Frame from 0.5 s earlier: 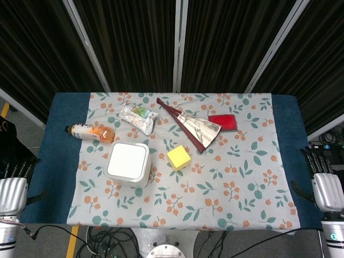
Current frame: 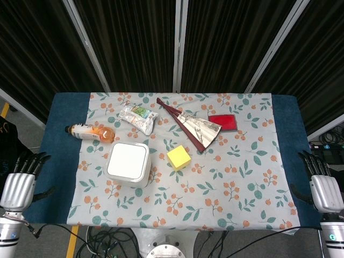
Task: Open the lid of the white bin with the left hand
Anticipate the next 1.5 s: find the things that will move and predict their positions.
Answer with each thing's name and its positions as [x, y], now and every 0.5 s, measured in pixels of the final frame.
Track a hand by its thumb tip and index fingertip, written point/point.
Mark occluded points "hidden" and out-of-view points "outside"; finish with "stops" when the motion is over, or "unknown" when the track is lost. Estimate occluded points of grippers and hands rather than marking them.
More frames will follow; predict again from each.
left robot hand: [54, 188]/[50, 156] [97, 187]/[109, 160] [109, 187]/[123, 163] [92, 178]/[98, 153]
right robot hand: [291, 185]/[299, 153] [293, 185]/[301, 154] [296, 185]/[304, 154] [298, 184]/[307, 153]

